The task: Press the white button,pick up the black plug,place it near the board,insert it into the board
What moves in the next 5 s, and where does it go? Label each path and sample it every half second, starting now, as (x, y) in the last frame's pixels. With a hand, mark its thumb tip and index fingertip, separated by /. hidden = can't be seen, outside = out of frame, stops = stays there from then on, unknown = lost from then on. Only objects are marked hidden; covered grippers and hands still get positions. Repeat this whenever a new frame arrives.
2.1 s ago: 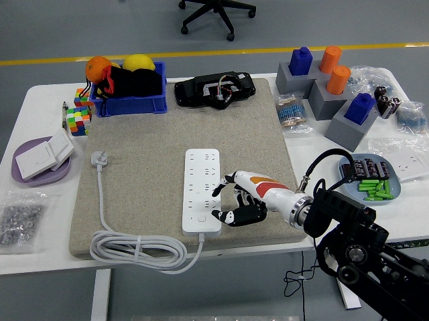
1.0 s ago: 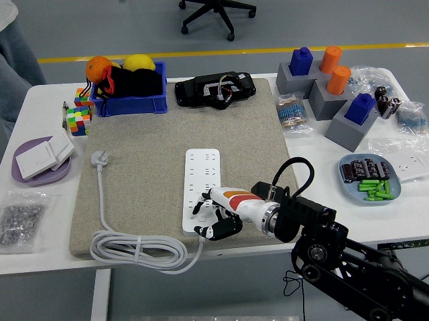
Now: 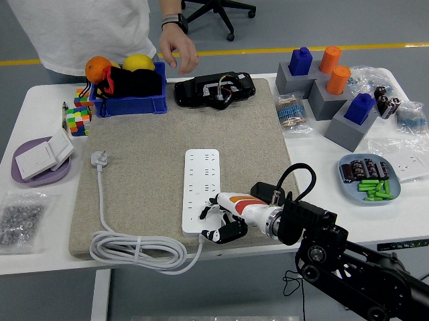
white and black robot hand: (202, 233)/(201, 218) (200, 210)/(199, 195) (211, 178)/(211, 159) (256, 160)/(261, 132) (270, 186)/(276, 163) (261, 204)/(266, 181) (261, 210)/(266, 184) (262, 210)/(268, 185) (264, 211)/(268, 185) (265, 209)/(267, 185) (267, 211)/(266, 188)
human hand with watch on the right: (174, 66)/(181, 74) (178, 143)/(223, 150) (182, 162)/(222, 158) stops
human hand on the left: outside outside (70, 38)/(76, 32) (47, 33)/(60, 27) (24, 14)/(30, 15) (29, 19)/(33, 23) (33, 21)/(41, 26) (34, 22)/(44, 27) (36, 22)/(44, 27) (30, 18)/(38, 24) (32, 18)/(41, 25)

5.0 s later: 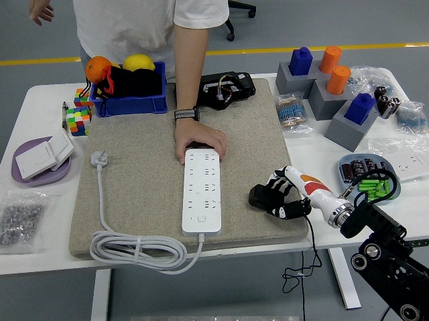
black plug adapter: (266, 198) (265, 195) (260, 187) (232, 185) (215, 192) (214, 199) (216, 198) (220, 198) stops
white and black robot hand: (267, 211)/(266, 188) (265, 208)/(266, 185) (260, 201)/(261, 177) (235, 201)/(234, 174) (219, 206)/(218, 180) (217, 212)/(215, 187) (220, 211)/(217, 186) (223, 210)/(220, 186) stops
human hand on the left: (32, 18)/(41, 25) (34, 21)/(42, 28) (39, 28)/(48, 35) (40, 39)/(47, 45) (31, 64)/(38, 68) (19, 95)/(28, 97) (16, 102)/(25, 102) stops

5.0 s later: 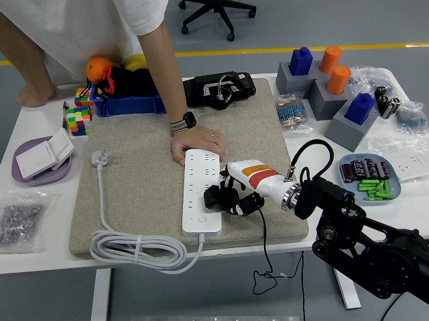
white and black robot hand: (226, 211)/(222, 187) (227, 212)/(224, 188) (227, 212)/(223, 187) (228, 212)/(225, 187) (225, 213)/(223, 188) (226, 215)/(225, 189) (225, 213)/(222, 187) (222, 213)/(218, 188) (217, 209)/(211, 187) (210, 212)/(193, 181) (203, 203)/(188, 177)

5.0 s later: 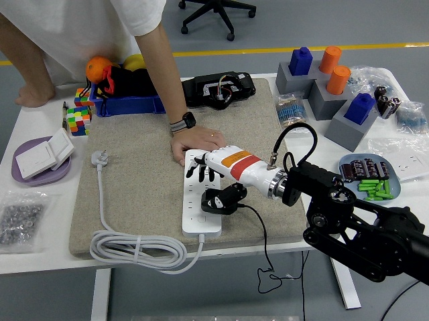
white and black robot hand: (203, 203)/(188, 177) (199, 199)/(187, 174) (203, 204)/(196, 183) (206, 207)/(199, 188) (207, 209)/(200, 191) (207, 211)/(200, 193) (197, 212)/(190, 196) (195, 207)/(186, 191) (187, 173)/(178, 154) (239, 128)/(244, 106) (316, 98)/(334, 60)
human hand with watch on the right: (183, 165)/(221, 160) (183, 165)/(221, 160) (183, 165)/(221, 160) (183, 165)/(221, 161) (182, 165)/(221, 161) (181, 166)/(219, 162) (182, 167)/(220, 162) (182, 167)/(220, 162) (181, 165)/(219, 160) (166, 94)/(192, 91) outside

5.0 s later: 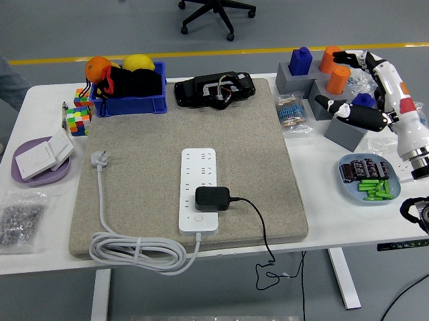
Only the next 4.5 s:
white and black robot hand: (316, 98)/(334, 60) (387, 62)/(408, 27) outside outside outside outside outside outside outside outside

